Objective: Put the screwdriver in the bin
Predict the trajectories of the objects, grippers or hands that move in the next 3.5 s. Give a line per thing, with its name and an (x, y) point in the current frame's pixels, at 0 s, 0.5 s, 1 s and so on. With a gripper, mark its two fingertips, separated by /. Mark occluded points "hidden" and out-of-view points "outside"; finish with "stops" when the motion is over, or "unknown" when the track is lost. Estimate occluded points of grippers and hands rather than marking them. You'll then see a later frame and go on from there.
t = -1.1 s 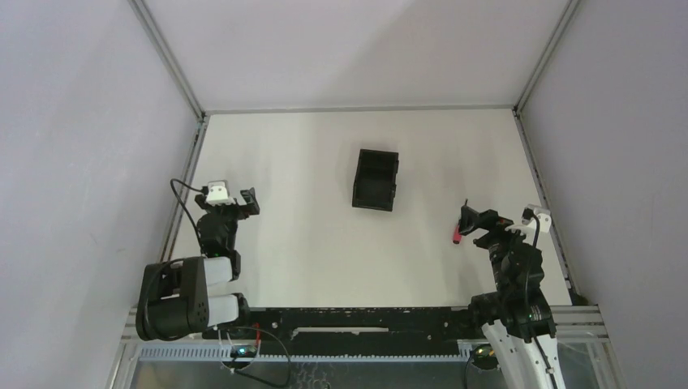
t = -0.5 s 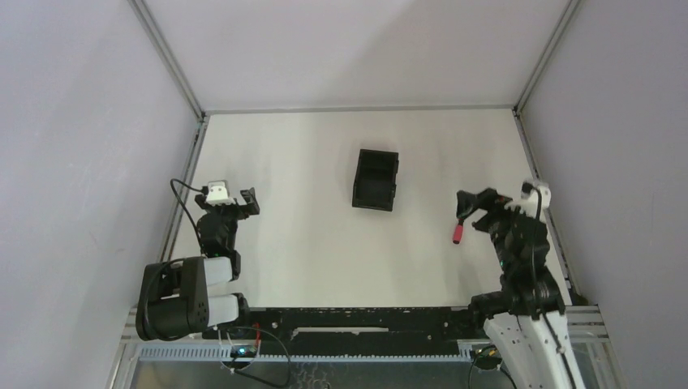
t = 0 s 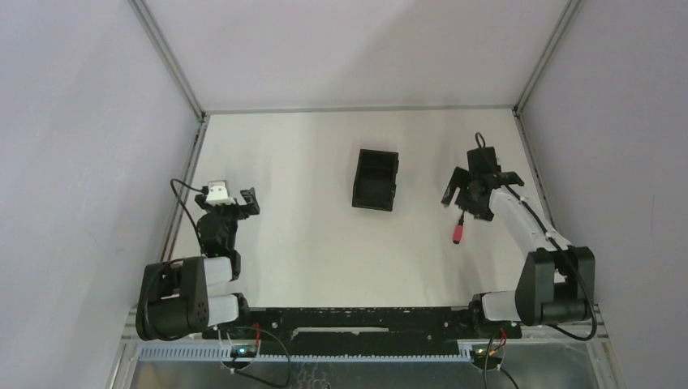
red-handled screwdriver: (461, 222) (461, 222) (473, 184) (438, 156) (362, 156) (373, 186) stops
right gripper: (445, 204)/(486, 217) (457, 222)/(467, 225) (469, 184)/(478, 186) (435, 156)/(443, 157) (359, 159)/(367, 156) (367, 185)/(381, 181) (363, 178)/(390, 171) (391, 179)/(418, 178)

